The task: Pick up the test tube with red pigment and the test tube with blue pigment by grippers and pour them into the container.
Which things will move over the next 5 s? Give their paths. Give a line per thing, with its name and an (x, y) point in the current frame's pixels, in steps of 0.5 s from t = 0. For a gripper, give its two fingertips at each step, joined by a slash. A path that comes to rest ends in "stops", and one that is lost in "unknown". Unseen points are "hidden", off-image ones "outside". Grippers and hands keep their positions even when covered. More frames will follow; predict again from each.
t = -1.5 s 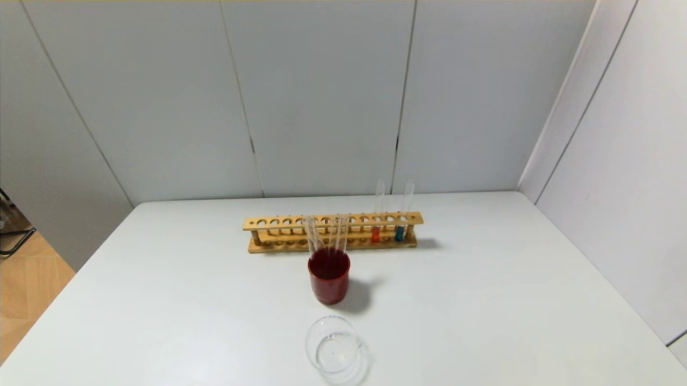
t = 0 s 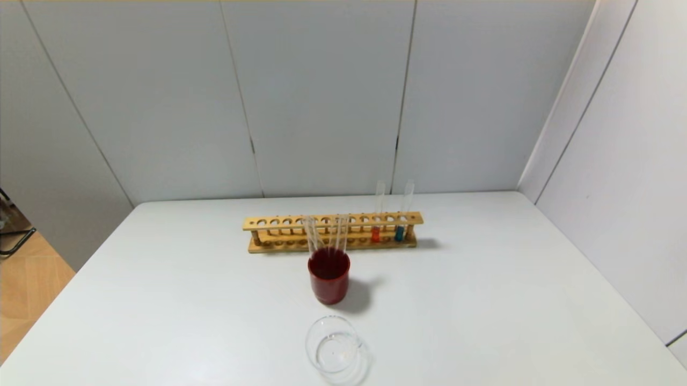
robot's right gripper: outside outside (567, 93)/(617, 98) (474, 185)/(512, 178) (443, 210)/(477, 200) (409, 202)/(441, 191) (395, 206)/(425, 194) (391, 218)/(420, 202) (392, 208)/(421, 193) (391, 205)/(420, 190) (386, 209)/(414, 194)

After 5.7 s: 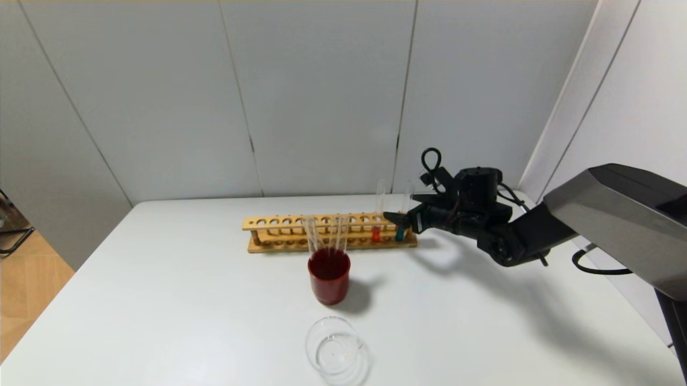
test tube with blue pigment: (405, 210) (405, 210) (405, 210) (405, 210) (406, 196) (415, 154) (445, 123) (467, 182) (459, 250) (434, 283) (418, 295)
robot's right gripper: (386, 208)/(414, 193) (384, 209)/(413, 194) (386, 209)/(411, 196) (396, 202)/(402, 199) (396, 199)/(401, 197) (406, 138)/(412, 136) (435, 95)/(442, 93) (449, 159)/(455, 154) (449, 250)/(455, 240) (410, 279)/(415, 268) (391, 291)/(394, 280)

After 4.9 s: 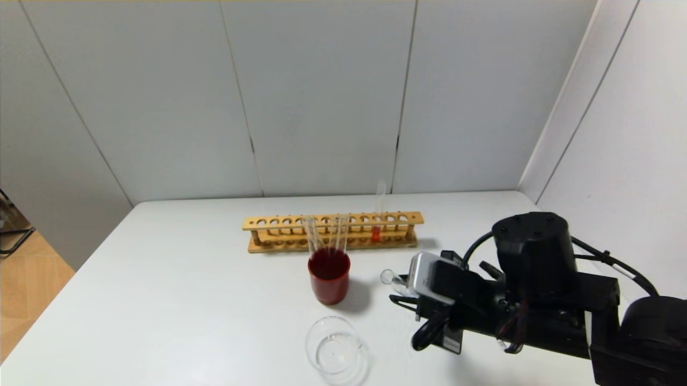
test tube with blue pigment: (420, 295) (411, 295) (402, 292) (397, 290) (394, 289) (392, 288) (390, 287) (389, 287) (386, 288) (383, 288) (379, 287)
robot's right gripper: (394, 289)/(398, 278) (387, 297)/(388, 286) (377, 298)/(377, 287) (380, 302)/(379, 291) (376, 302)/(374, 292) (377, 296)/(374, 287) (379, 292)/(376, 283) (381, 290)/(377, 281) (376, 288)/(371, 279) stops

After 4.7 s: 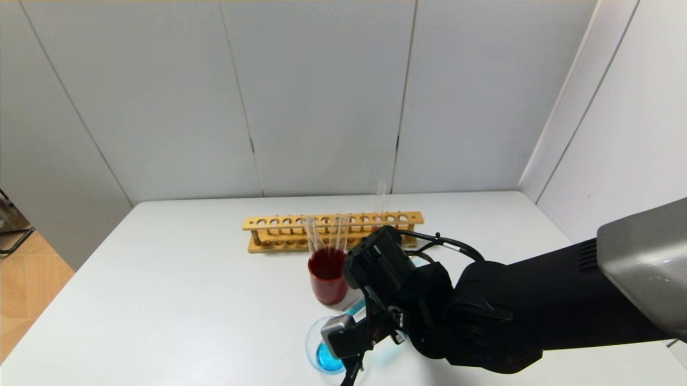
test tube with blue pigment: (382, 288) (378, 286) (374, 283) (371, 282) (369, 281) (365, 280) (350, 274) (346, 243) (341, 212) (339, 216) (339, 231)
robot's right gripper: (375, 289)/(370, 280) (373, 284)/(368, 275) (368, 283)/(362, 276) (366, 282)/(360, 274) (364, 286)/(357, 279) (363, 288)/(356, 281) (346, 282)/(341, 273) (284, 229)/(292, 219) (327, 179)/(338, 177) (331, 201)/(341, 201) (328, 213)/(338, 212)

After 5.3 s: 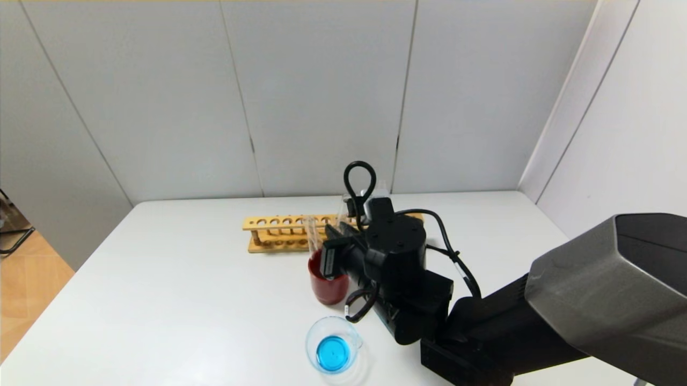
test tube with blue pigment: (339, 239) (338, 250) (339, 255) stops
robot's right gripper: (331, 225)/(340, 224) (333, 235)/(342, 234) (332, 241)/(342, 240) (318, 248)/(355, 243) (313, 220)/(367, 212) (365, 206)/(422, 194) (414, 236)/(468, 235) (404, 233)/(451, 235) (379, 226)/(421, 221) (376, 200)/(415, 196) (370, 204)/(408, 199)

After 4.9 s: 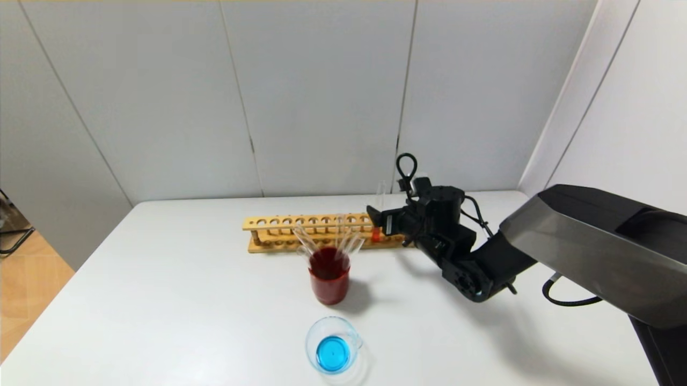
test tube with red pigment: (379, 211) (379, 211) (379, 211) (379, 208) (382, 177) (400, 136) (425, 170) (421, 212) (408, 249) (394, 287) (389, 299)
robot's right gripper: (372, 203)/(410, 198) (368, 207)/(405, 201) (373, 205)/(387, 203) (376, 201)/(382, 199) (380, 165)/(386, 164) (396, 114)/(404, 114) (425, 161)/(433, 160) (432, 231)/(440, 226) (401, 269)/(407, 261) (379, 285)/(383, 276) (374, 300)/(376, 290)

